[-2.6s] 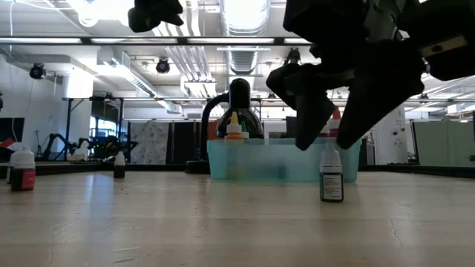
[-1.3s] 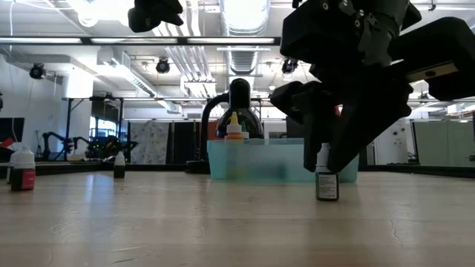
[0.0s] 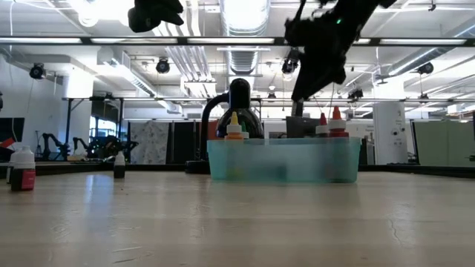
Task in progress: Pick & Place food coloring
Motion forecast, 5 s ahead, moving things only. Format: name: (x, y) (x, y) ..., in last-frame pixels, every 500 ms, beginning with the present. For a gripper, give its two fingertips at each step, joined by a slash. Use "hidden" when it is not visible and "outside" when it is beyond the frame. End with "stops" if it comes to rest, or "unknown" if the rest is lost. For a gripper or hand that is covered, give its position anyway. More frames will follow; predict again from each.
small green food coloring bottle with white cap: (298, 108) (293, 143) (291, 149) (286, 148) (282, 152) (277, 156) (273, 160) (270, 162) stops
robot's right gripper: (294, 100)/(296, 101) (287, 142)/(289, 142) (287, 140)/(289, 140) (275, 109)/(278, 110) (278, 127)/(281, 128) (274, 145)/(277, 145) (275, 150)/(278, 150) (273, 149)/(277, 149) (279, 155)/(283, 155) (277, 157)/(283, 157) (276, 157)/(282, 158)

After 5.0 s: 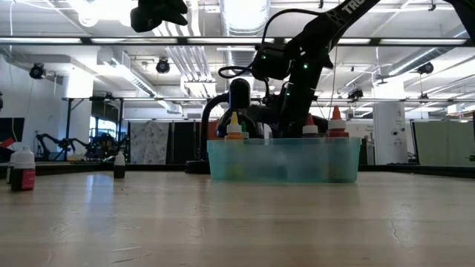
robot's left gripper: (186, 21)/(188, 14) (186, 21)/(188, 14) (186, 21)/(188, 14) (186, 21)/(188, 14) (184, 26)/(186, 19) (144, 99)/(147, 98) (130, 138)/(133, 137) (122, 154)/(127, 152) (112, 158)/(116, 157) (115, 158)/(119, 157) (116, 157)/(121, 157)
robot's right gripper: (276, 157)/(282, 158) (275, 157)/(282, 157) (252, 125)/(260, 128) (263, 87)/(265, 90) (297, 61)/(300, 65) (309, 56)/(311, 61) (344, 34)/(346, 39) stops

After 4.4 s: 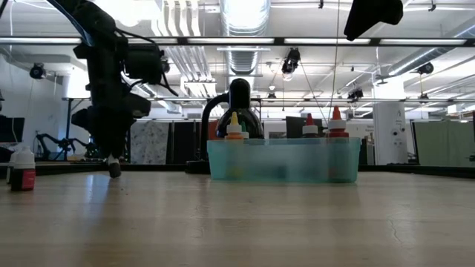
small dark food coloring bottle with white cap: (114, 165) (115, 165) (117, 165) (117, 165) (117, 165) (117, 165) (117, 165) (139, 144) (176, 107) (201, 112) (223, 127)
robot's left gripper: (113, 158)/(117, 157) (116, 158)/(120, 157) (121, 157)/(126, 156) (112, 158)/(121, 157) (117, 158)/(124, 156) (112, 164)/(119, 163) (115, 164)/(121, 163) (125, 162)/(128, 161) (165, 125)/(167, 124) (220, 85)/(221, 84) (244, 114)/(245, 113)

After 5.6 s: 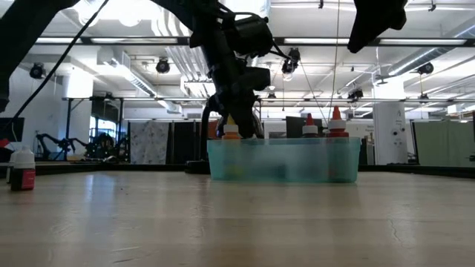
small dark food coloring bottle with white cap: (250, 145) (253, 147) (255, 144) (256, 139) (253, 140) (253, 140) (262, 146) (260, 156) stops
robot's left gripper: (247, 136)/(248, 136) (255, 136)/(256, 136) (268, 117)/(269, 117) (254, 131)/(254, 132) (250, 136)/(250, 137) (244, 138)/(244, 138) (259, 137)/(258, 137) (256, 152)/(255, 152) stops
robot's right gripper: (350, 50)/(351, 52) (351, 53)/(353, 55) (351, 54)/(353, 55) (351, 54)/(353, 55) (351, 53)/(353, 55) (351, 53)/(353, 55) (351, 53)/(353, 55) (353, 58)/(355, 60) (358, 68)/(360, 69) stops

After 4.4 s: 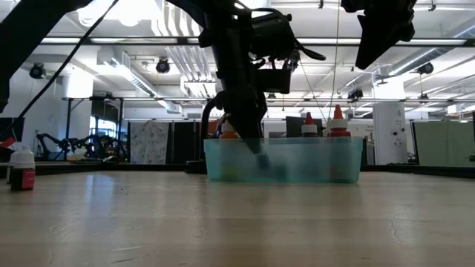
small dark food coloring bottle with white cap: (261, 156) (261, 156) (264, 168) stops
robot's left gripper: (258, 152)/(257, 153) (258, 152)/(257, 153) (259, 152)/(258, 153) (263, 145)/(262, 146) (248, 79)/(250, 78) (156, 67)/(153, 65) (62, 100)/(52, 94) (51, 97)/(40, 90) (35, 130)/(23, 126) (38, 154)/(26, 153) (18, 154)/(3, 153)
robot's right gripper: (358, 68)/(360, 69) (358, 68)/(360, 69) (358, 68)/(360, 69) (358, 68)/(360, 69) (358, 68)/(360, 69) (360, 68)/(362, 70) (360, 70)/(361, 71) (345, 74)/(345, 74) (317, 81)/(318, 81) (319, 86)/(320, 86) (319, 86)/(320, 86)

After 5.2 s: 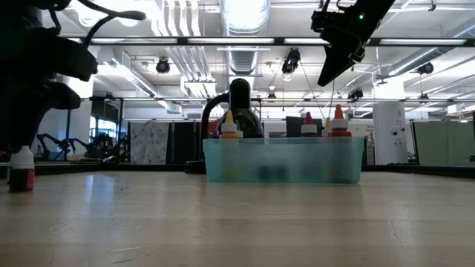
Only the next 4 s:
small food coloring bottle with red label: (23, 170) (23, 170) (22, 170) (22, 170) (30, 167) (44, 150) (114, 121) (223, 88) (242, 115)
robot's left gripper: (15, 154)/outside (27, 156)/(12, 154) (26, 171)/(11, 172) (28, 166)/(15, 167) (25, 166)/(21, 166) (39, 158)/(37, 158) (121, 97)/(120, 97) (219, 79)/(219, 78) (238, 108)/(240, 107)
robot's right gripper: (319, 86)/(320, 86) (318, 85)/(320, 85) (318, 85)/(319, 85) (318, 85)/(319, 85) (318, 85)/(319, 85) (319, 85)/(320, 85) (320, 80)/(321, 80) (324, 72)/(325, 73) (333, 88)/(334, 88)

